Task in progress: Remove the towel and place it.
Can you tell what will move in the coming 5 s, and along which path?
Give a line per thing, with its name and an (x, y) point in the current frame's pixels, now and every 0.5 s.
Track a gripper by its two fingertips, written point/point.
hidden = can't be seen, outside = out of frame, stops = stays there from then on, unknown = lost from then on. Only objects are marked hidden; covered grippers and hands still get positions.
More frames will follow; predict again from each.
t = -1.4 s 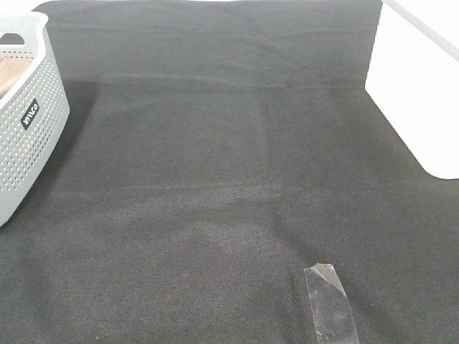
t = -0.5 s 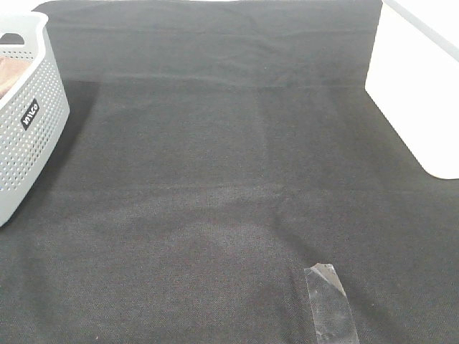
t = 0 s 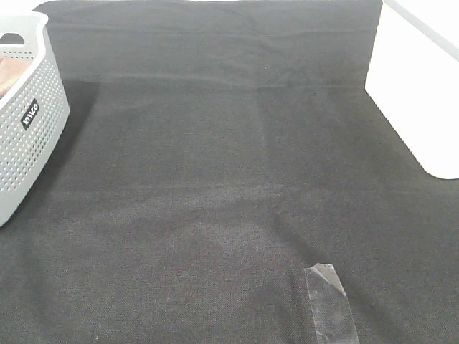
brown towel: (9, 73) (9, 73) (9, 73) (9, 73) (9, 73) (9, 73) (9, 73) (9, 73) (8, 70) (7, 65) (18, 57)

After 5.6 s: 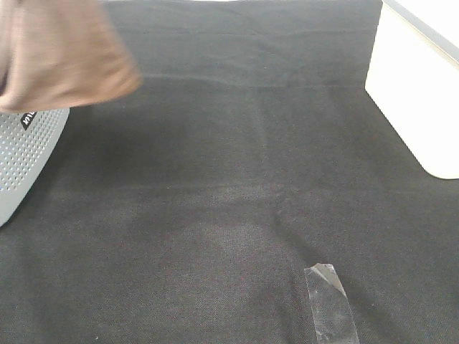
brown towel: (52, 57) (110, 56) (150, 63) (153, 64) (156, 65) (159, 64) (179, 36) (223, 74) (257, 61) (229, 46) (218, 43)
right gripper: outside (383, 105)/(425, 67) (278, 87)/(299, 51) (259, 91)/(271, 66) (239, 95)/(244, 82) (234, 92)/(235, 85) (310, 27)/(308, 20) outside outside outside outside

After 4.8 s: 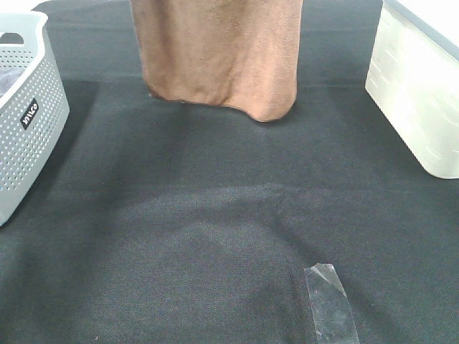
brown towel: (221, 43) (215, 42) (211, 43) (223, 50) (229, 52) (228, 53) (228, 54) (225, 80) (225, 137) (223, 206) (230, 246)
left gripper: outside outside outside outside outside outside outside (60, 62)/(67, 52) (27, 128)/(32, 119) (11, 274)/(17, 264) outside
right gripper: outside outside outside outside outside outside outside (407, 42)/(414, 53) (423, 117)/(429, 130) (434, 232)/(440, 245) (433, 324)/(439, 331)

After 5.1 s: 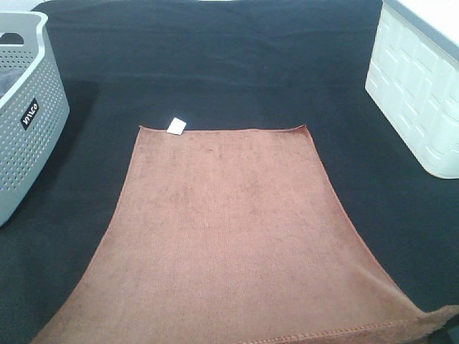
left gripper: outside outside outside outside outside outside (95, 135)/(146, 132) (105, 135)/(153, 135) (117, 135)/(161, 138) (115, 143)/(158, 144) (130, 142)/(169, 144)
right gripper: (433, 335)/(439, 342) outside outside outside outside outside (352, 116)/(397, 120) (336, 124)/(377, 127) (318, 133)/(354, 136) (305, 138)/(340, 142) (297, 138)/(324, 139)

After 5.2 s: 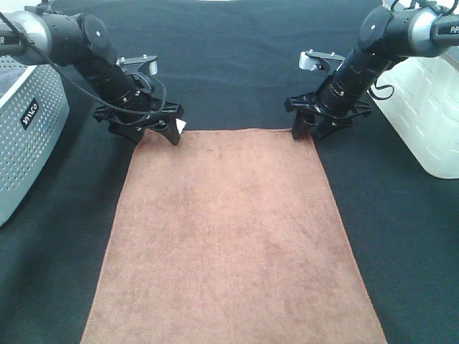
brown towel: (229, 251) (230, 246) (231, 241) (233, 230) (238, 209) (240, 200) (240, 203) (239, 210) (238, 215) (238, 218) (237, 221)
left gripper: (138, 142)/(176, 144) (147, 130)/(172, 131) (156, 118)/(168, 118) (162, 95)/(165, 94) (163, 56)/(166, 53) (178, 49)/(182, 45) (183, 57)/(187, 53) (187, 69)/(189, 64) (189, 79)/(191, 74) (184, 82)/(191, 75) (179, 85)/(191, 76)
right gripper: (296, 138)/(317, 138) (298, 119)/(312, 120) (300, 101)/(308, 102) (305, 77)/(308, 79) (313, 43)/(316, 46) (301, 20)/(303, 24) (295, 30)/(297, 35) (291, 48)/(292, 53) (287, 64)/(288, 70) (288, 62)/(292, 71) (288, 60)/(296, 73)

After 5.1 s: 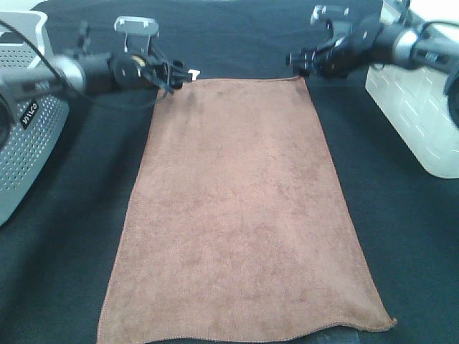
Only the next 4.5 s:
left gripper: (178, 86)/(191, 76) (177, 64)/(189, 52) outside outside outside outside outside outside outside outside
right gripper: (288, 59)/(297, 73) (290, 32)/(295, 49) outside outside outside outside outside outside outside outside

